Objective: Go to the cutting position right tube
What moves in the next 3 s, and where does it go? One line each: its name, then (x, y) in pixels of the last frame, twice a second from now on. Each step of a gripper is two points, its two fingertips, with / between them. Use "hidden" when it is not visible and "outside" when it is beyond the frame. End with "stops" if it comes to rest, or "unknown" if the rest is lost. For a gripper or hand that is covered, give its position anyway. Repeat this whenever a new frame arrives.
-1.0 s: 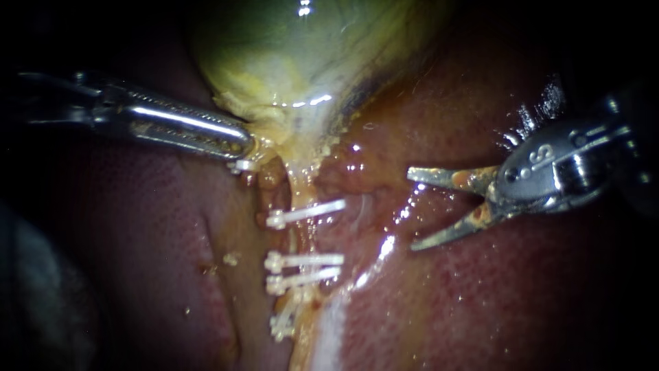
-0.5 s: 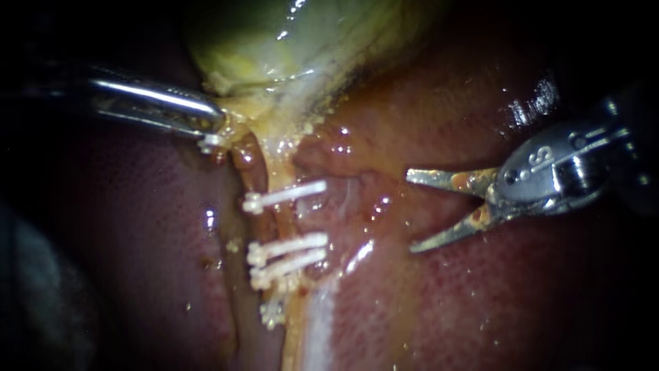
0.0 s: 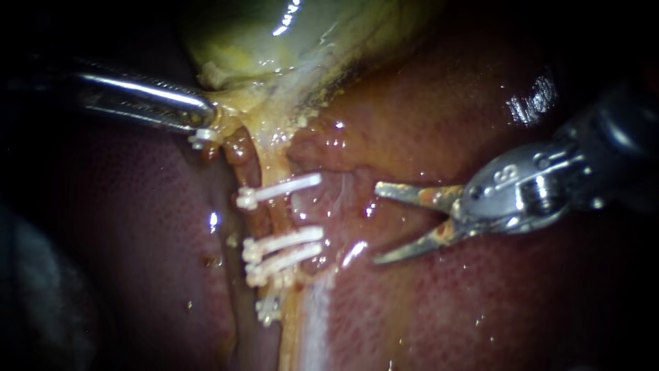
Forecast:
right gripper: (376, 189)/(374, 261) (343, 203)/(338, 265) (315, 204)/(305, 261) (291, 204)/(273, 258) (265, 208)/(250, 258) (226, 207)/(224, 252) (214, 214)/(215, 263)

